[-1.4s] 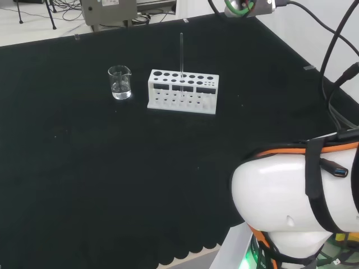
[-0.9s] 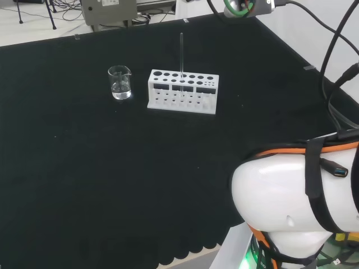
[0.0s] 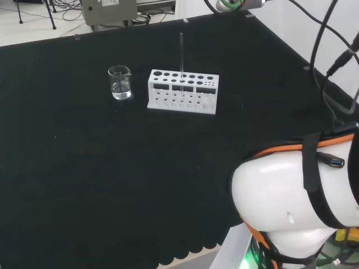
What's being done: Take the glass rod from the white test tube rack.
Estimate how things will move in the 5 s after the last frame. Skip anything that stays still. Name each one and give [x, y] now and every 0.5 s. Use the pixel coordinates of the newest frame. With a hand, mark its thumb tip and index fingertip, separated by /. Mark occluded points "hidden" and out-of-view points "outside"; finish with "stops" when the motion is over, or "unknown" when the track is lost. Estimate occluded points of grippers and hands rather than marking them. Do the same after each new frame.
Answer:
white robot hand: outside outside outside outside outside [170, 8]/[165, 11] [171, 12]/[166, 14] [173, 18]/[169, 20] [176, 24]/[171, 25] [176, 29]/[171, 31] [176, 35]/[171, 36]

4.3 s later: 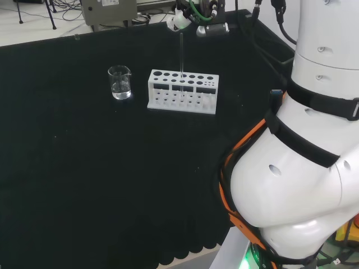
clear glass rod: [182, 67] [182, 67] [182, 67] [182, 67] [182, 67] [182, 67] [181, 67] [181, 67] [180, 60] [180, 53] [180, 47]
white robot hand: [177, 27]/[172, 29] [176, 33]/[171, 34] [176, 38]/[171, 39] [177, 43]/[172, 44] [178, 45]/[173, 46] [177, 47]/[173, 48] [178, 47]/[174, 49] [179, 48]/[176, 49] [179, 42]/[175, 43] [178, 36]/[174, 37] [177, 31]/[173, 31]

